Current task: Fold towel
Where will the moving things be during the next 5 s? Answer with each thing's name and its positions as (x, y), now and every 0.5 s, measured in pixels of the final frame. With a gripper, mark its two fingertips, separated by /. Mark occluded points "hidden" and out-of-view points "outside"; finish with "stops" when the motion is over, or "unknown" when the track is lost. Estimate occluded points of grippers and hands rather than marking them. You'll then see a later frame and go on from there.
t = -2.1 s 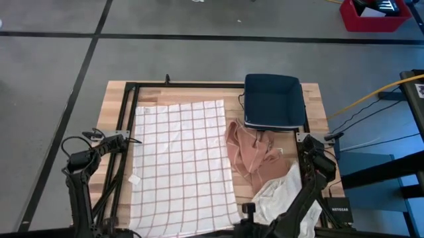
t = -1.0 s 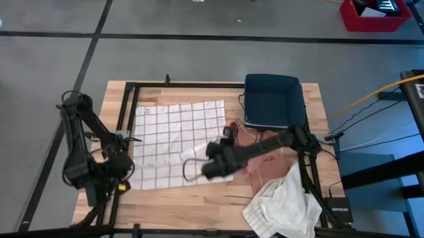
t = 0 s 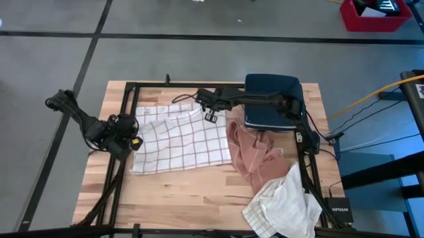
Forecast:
white towel with pink grid: (181, 138) (180, 135) (180, 132) (180, 131) (180, 130) (180, 130) (181, 137) (182, 147) (184, 157) (186, 161) (188, 165)
robot's left gripper: (139, 128)/(139, 129) (135, 114)/(136, 114) (129, 109)/(129, 109) (131, 106)/(131, 106) (128, 105)/(132, 106) (151, 112)/(156, 117) (154, 145)/(158, 150) (150, 162)/(153, 167) (154, 187)/(156, 192) (155, 170)/(158, 176) (165, 147)/(168, 153)
robot's right gripper: (213, 103)/(213, 103) (213, 99)/(213, 99) (215, 94)/(215, 94) (220, 94)/(220, 94) (220, 95)/(222, 92) (216, 104)/(218, 97) (212, 151)/(212, 144) (216, 169)/(216, 161) (223, 199)/(221, 190) (220, 192)/(218, 182) (234, 157)/(233, 149)

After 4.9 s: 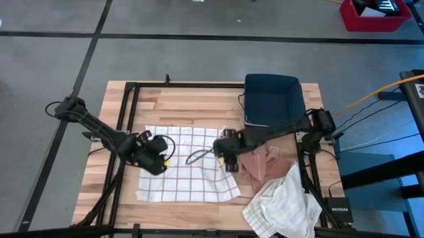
robot's left gripper: (163, 148)/(166, 154) (158, 150)/(161, 155) (160, 145)/(164, 150) (155, 144)/(159, 149) (160, 146)/(163, 151) (161, 158)/(162, 166) (153, 157)/(154, 168) stops
robot's right gripper: (225, 159)/(225, 150) (256, 159)/(257, 152) (236, 150)/(238, 141) (234, 155)/(234, 147) (228, 151)/(228, 142) (226, 154)/(226, 146) (225, 153)/(226, 145) (225, 153)/(226, 145) (231, 159)/(232, 151) (236, 167)/(236, 156) (238, 166)/(238, 155)

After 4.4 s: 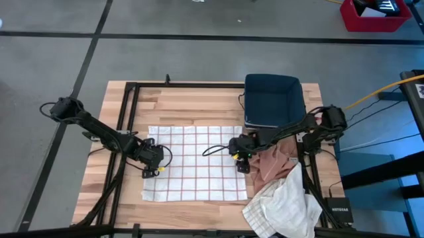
white towel with pink grid: (195, 164) (196, 164) (196, 164) (196, 164) (196, 162) (194, 159) (190, 160) (189, 181) (192, 185) (192, 182) (193, 179)
robot's left gripper: (156, 157)/(156, 167) (156, 157)/(156, 167) (156, 157)/(156, 167) (154, 158)/(155, 167) (155, 162)/(155, 163) (154, 154)/(154, 154) (143, 150)/(143, 150) (144, 184)/(143, 184) (145, 172)/(145, 172) (145, 164)/(145, 164) (150, 164)/(152, 172)
robot's right gripper: (236, 166)/(237, 155) (240, 166)/(239, 156) (235, 168)/(235, 157) (240, 165)/(240, 156) (240, 159)/(240, 158) (237, 149)/(237, 149) (242, 147)/(243, 147) (244, 188)/(244, 188) (240, 176)/(240, 175) (238, 165)/(239, 162) (238, 167)/(240, 156)

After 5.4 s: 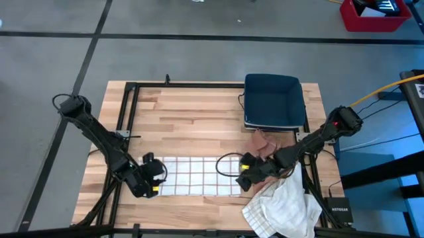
white towel with pink grid: (193, 176) (193, 176) (192, 176) (192, 176) (193, 175) (196, 173) (199, 171) (200, 169) (200, 168) (195, 167) (192, 168)
robot's left gripper: (165, 172)/(166, 180) (164, 170)/(166, 178) (165, 171)/(167, 178) (166, 170)/(168, 178) (183, 173)/(184, 181) (200, 168)/(201, 175) (203, 166)/(204, 173) (186, 168)/(187, 174) (200, 166)/(201, 172) (195, 163)/(196, 170) (169, 170)/(171, 176)
robot's right gripper: (236, 180)/(242, 174) (235, 180)/(243, 176) (231, 180)/(239, 176) (228, 178)/(233, 176) (231, 176)/(232, 175) (238, 170)/(238, 170) (217, 162)/(217, 162) (222, 162)/(222, 162) (224, 161)/(224, 161) (205, 164)/(206, 164) (191, 169)/(191, 169)

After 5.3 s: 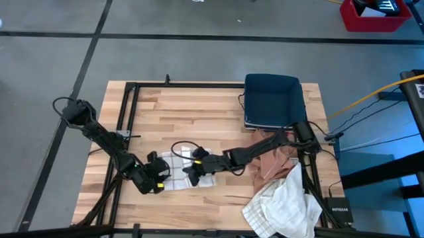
robot's right gripper: (182, 170)/(182, 169) (178, 172)/(178, 171) (180, 171)/(181, 170) (175, 171)/(176, 170) (176, 171)/(177, 170) (204, 166)/(204, 165) (223, 162)/(224, 161) (191, 171)/(192, 170) (179, 173)/(179, 172) (176, 170)/(176, 170) (178, 173)/(179, 171)

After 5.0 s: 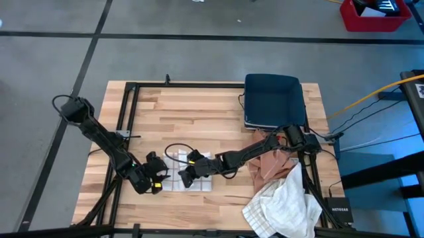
white towel with pink grid: (187, 171) (186, 171) (185, 171) (185, 171) (185, 171) (185, 172) (186, 173) (187, 173) (186, 159) (177, 136) (171, 128)
robot's left gripper: (169, 170)/(170, 176) (157, 164)/(158, 171) (170, 166)/(171, 173) (171, 153)/(174, 159) (169, 158)/(171, 164) (175, 168)/(177, 175) (174, 173)/(175, 180) (191, 168)/(191, 175) (193, 149)/(195, 155) (167, 117)/(171, 121) (178, 121)/(183, 126)
robot's right gripper: (178, 173)/(179, 171) (173, 171)/(177, 166) (185, 175)/(187, 166) (195, 172)/(196, 164) (199, 170)/(200, 162) (193, 178)/(192, 169) (193, 181)/(192, 172) (215, 178)/(215, 169) (220, 174)/(223, 165) (221, 171)/(225, 162) (221, 170)/(225, 161)

